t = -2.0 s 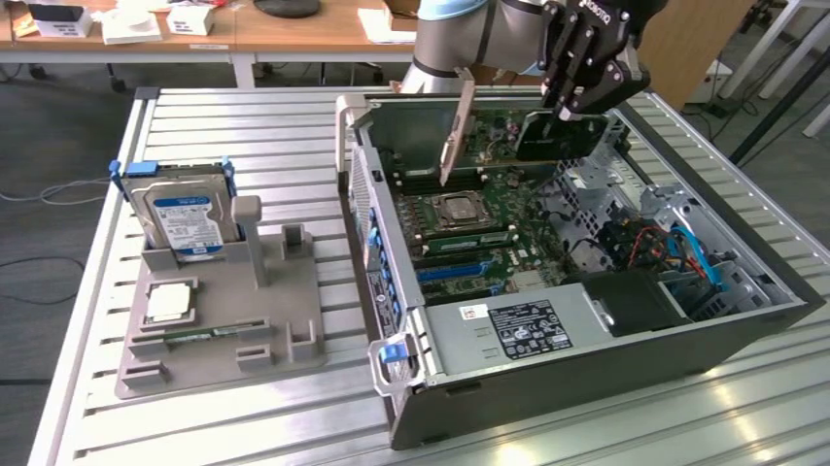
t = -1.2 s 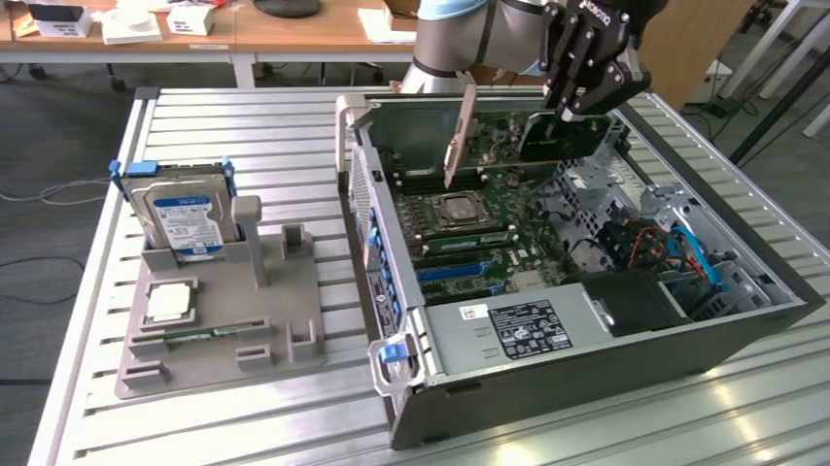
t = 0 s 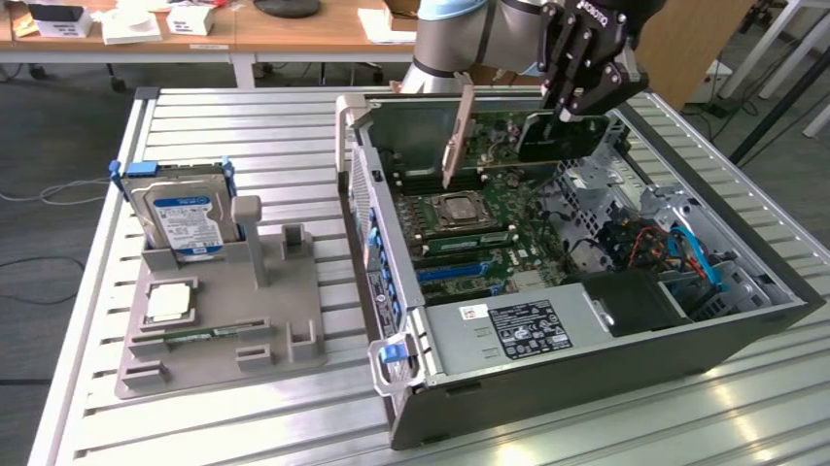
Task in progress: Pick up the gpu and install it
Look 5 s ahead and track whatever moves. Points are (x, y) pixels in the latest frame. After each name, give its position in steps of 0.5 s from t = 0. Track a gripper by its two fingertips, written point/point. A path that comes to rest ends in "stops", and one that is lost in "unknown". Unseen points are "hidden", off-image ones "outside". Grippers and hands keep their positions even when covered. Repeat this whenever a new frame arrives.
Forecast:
graphics card: (527, 136) (527, 136) (526, 138) (524, 142) (522, 147) (520, 151) (518, 156) (516, 160) (515, 163) stops
black robot gripper: (556, 135)/(552, 128) (556, 135)/(552, 128) (556, 137)/(552, 130) (554, 140)/(550, 134) (552, 145)/(548, 139) (549, 151)/(545, 144) (547, 156)/(543, 149) (545, 160)/(541, 153) (543, 163)/(539, 157) stops

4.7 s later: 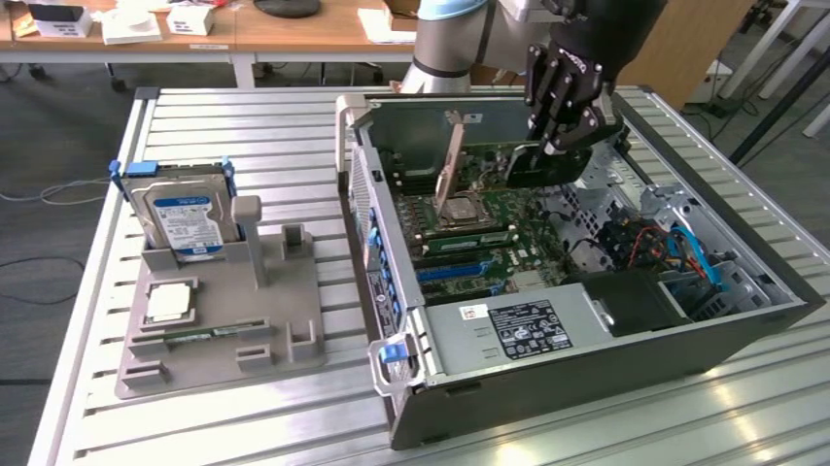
graphics card: (512, 167) (511, 170) (511, 172) (509, 174) (508, 177) (507, 181) (506, 183) (506, 183) (504, 183) (499, 184) (495, 184)
black robot gripper: (541, 167)/(537, 160) (540, 170)/(536, 163) (539, 172)/(535, 165) (538, 174)/(534, 168) (536, 177)/(532, 171) (535, 181)/(531, 174) (534, 183)/(530, 176) (534, 183)/(530, 176) (532, 183)/(528, 177) (528, 184)/(524, 177) (524, 184)/(520, 177)

